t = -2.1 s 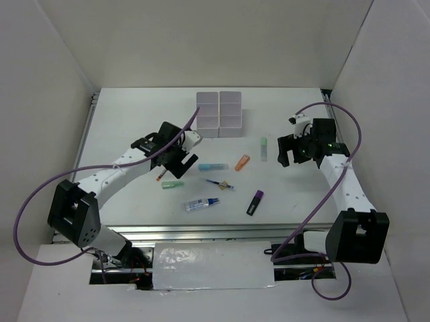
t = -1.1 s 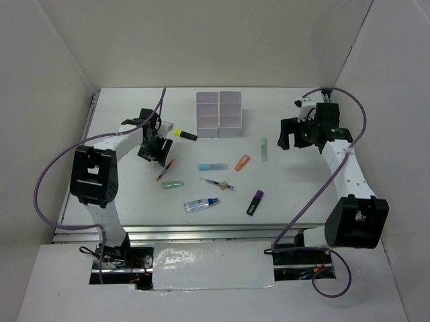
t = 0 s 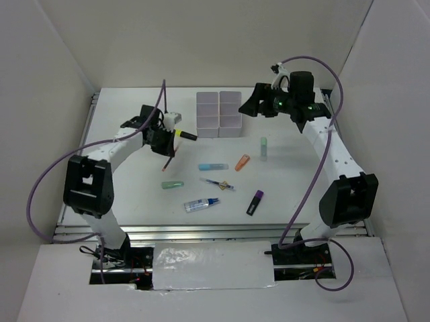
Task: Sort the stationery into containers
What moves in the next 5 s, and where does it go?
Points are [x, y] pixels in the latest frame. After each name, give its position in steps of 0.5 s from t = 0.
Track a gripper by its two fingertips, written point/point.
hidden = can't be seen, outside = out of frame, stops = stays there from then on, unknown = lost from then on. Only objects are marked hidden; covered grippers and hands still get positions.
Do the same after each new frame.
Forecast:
red pen: [171, 158] [190, 129] [196, 130] [205, 117] [231, 79] [236, 86] [239, 97] hidden hidden hidden hidden
blue pen: [218, 184] [218, 184] [218, 184] [218, 184] [218, 184] [218, 184] [218, 184] [218, 184] [218, 184] [218, 182] [224, 168]
robot's left gripper: [174, 155]/[174, 155] [191, 127]/[191, 127] [199, 125]/[199, 125] [185, 118]/[202, 128] [164, 118]/[185, 123] [160, 122]/[181, 127] [178, 137]/[190, 147] [201, 165]/[203, 172] [208, 175]/[209, 185] [208, 178]/[209, 184] [212, 172]/[212, 173]
robot's right gripper: [239, 110]/[252, 109] [203, 108]/[215, 104] [198, 113]/[203, 111] [209, 98]/[211, 98] [230, 71]/[233, 70] [235, 76]/[237, 75] [230, 86]/[239, 82] [238, 91]/[248, 88] [262, 110]/[272, 107] [266, 119]/[276, 116] [265, 134]/[273, 128]

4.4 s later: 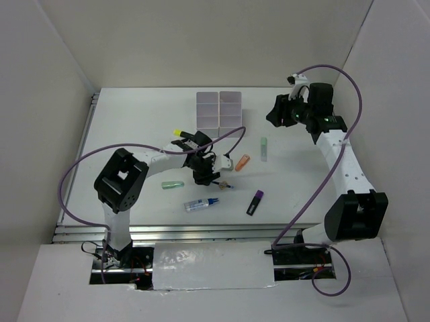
blue pen: [218, 184] [223, 169] [229, 155] [229, 149] [227, 144] [226, 146] [228, 150] [232, 152] [228, 120] [223, 116] [221, 116]
robot's left gripper: [208, 177]/[209, 185] [210, 177]/[210, 178] [219, 157]/[219, 159] [220, 157]/[220, 158] [219, 150]/[220, 150] [220, 151]/[221, 152] [219, 156]/[220, 156] [213, 150]/[218, 151] [191, 102]/[197, 102] [206, 92]/[211, 94] [214, 95]/[215, 95]
robot's right gripper: [267, 117]/[276, 115] [265, 132]/[273, 128] [247, 150]/[252, 139] [244, 157]/[246, 144] [243, 148]/[245, 135] [234, 151]/[235, 134] [230, 154]/[228, 143] [229, 147]/[229, 147] [229, 127]/[230, 126] [218, 119]/[219, 118] [217, 121]/[218, 120]

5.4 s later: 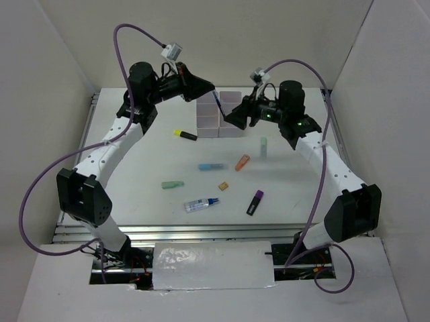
blue pen: [219, 105] [214, 93] [221, 88] [227, 93] hidden hidden hidden hidden hidden hidden hidden
pale green highlighter: [264, 149] [264, 149] [264, 149] [264, 149] [264, 149] [264, 149] [264, 149] [263, 144] [264, 135] [266, 112] [225, 74]
robot's left gripper: [214, 86]/[214, 86] [214, 81]/[214, 81] [223, 76]/[223, 76] [225, 81]/[229, 83] [211, 82]/[224, 89] [166, 77]/[184, 83] [160, 94]/[177, 98] [160, 98]/[177, 101] [162, 103]/[178, 106] [161, 103]/[177, 106] [152, 103]/[168, 104]
robot's right gripper: [225, 117]/[232, 110] [270, 106]/[281, 104] [273, 110]/[284, 108] [274, 111]/[286, 109] [258, 129]/[266, 129] [260, 140]/[267, 140] [261, 144]/[266, 145] [259, 139]/[265, 139] [261, 143]/[265, 142] [263, 107]/[268, 107] [221, 68]/[226, 67]

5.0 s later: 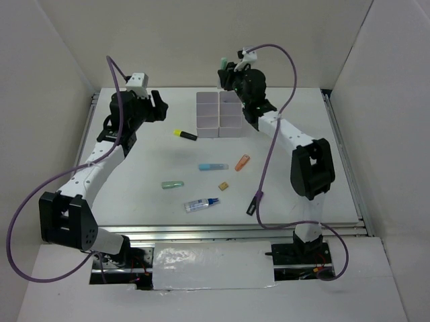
pale green highlighter: [222, 72] [214, 83] [211, 87] hidden [214, 102] hidden hidden [214, 102] stops
light blue highlighter: [213, 166] [213, 166] [213, 166] [213, 166] [213, 166] [213, 166] [213, 166] [213, 166] [207, 158] [210, 92] [208, 84]
robot's left gripper: [151, 104]/[167, 104] [137, 105]/[153, 104] [137, 110]/[153, 109] [143, 112]/[160, 114] [171, 132]/[181, 140] [154, 130]/[169, 133] [144, 136]/[160, 139] [140, 140]/[157, 142] [138, 141]/[156, 143] [135, 134]/[153, 135] [131, 135]/[150, 137]
robot's right gripper: [220, 70]/[224, 69] [210, 82]/[214, 81] [207, 86]/[212, 85] [205, 88]/[214, 86] [215, 91]/[221, 85] [207, 168]/[206, 155] [210, 175]/[208, 160] [207, 174]/[206, 161] [199, 164]/[199, 162] [207, 77]/[211, 74] [207, 76]/[212, 76]

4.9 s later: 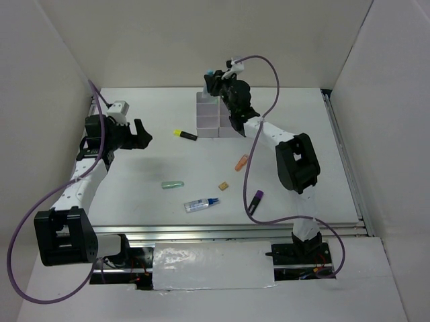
light blue highlighter: [208, 84] [208, 84] [209, 89] hidden [210, 103] stops
robot's left gripper: [132, 135]/[151, 136] [129, 137]/[149, 137] [130, 135]/[149, 135] [142, 121]/[162, 121] [167, 122]/[175, 130] [171, 123]/[174, 136] [173, 121]/[174, 136] [181, 130]/[178, 140] [178, 142]/[176, 148] [164, 134]/[163, 140] [177, 90]/[176, 96]
robot's right gripper: [206, 75]/[211, 74] [207, 75]/[211, 75] [207, 81]/[212, 81] [205, 83]/[216, 82] [246, 70]/[255, 67] [256, 96]/[265, 94] [259, 95]/[269, 93] [260, 95]/[269, 94] [261, 97]/[270, 95] [271, 100]/[280, 98] [283, 107]/[292, 105]

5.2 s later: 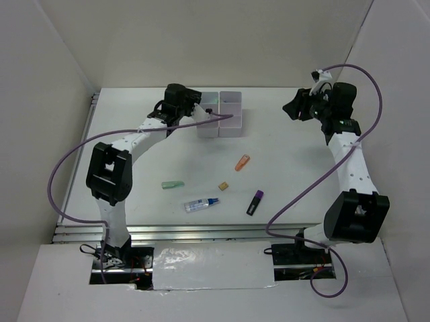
black highlighter with yellow cap: hidden [191, 97] [192, 102] [196, 106] [205, 111] [213, 115] stops
black highlighter with purple cap: [255, 203] [255, 203] [255, 203] [255, 203] [255, 203] [255, 203] [255, 203] [255, 203] [255, 203] [253, 197] [251, 181]
robot's left gripper: [183, 87]/[181, 93] [189, 88]/[186, 93] [190, 100]/[187, 104] [192, 98]/[189, 102] [198, 99]/[195, 103] [203, 92]/[196, 101] [160, 46]/[175, 66] [125, 101]/[150, 106] [124, 109]/[148, 113] stops
robot's right gripper: [284, 107]/[293, 105] [284, 108]/[293, 106] [285, 110]/[294, 108] [285, 111]/[294, 109] [287, 110]/[296, 109] [286, 112]/[295, 111] [255, 152]/[261, 151] [246, 195]/[261, 197] [254, 197]/[266, 200] [254, 194]/[259, 195] [247, 144]/[252, 145]

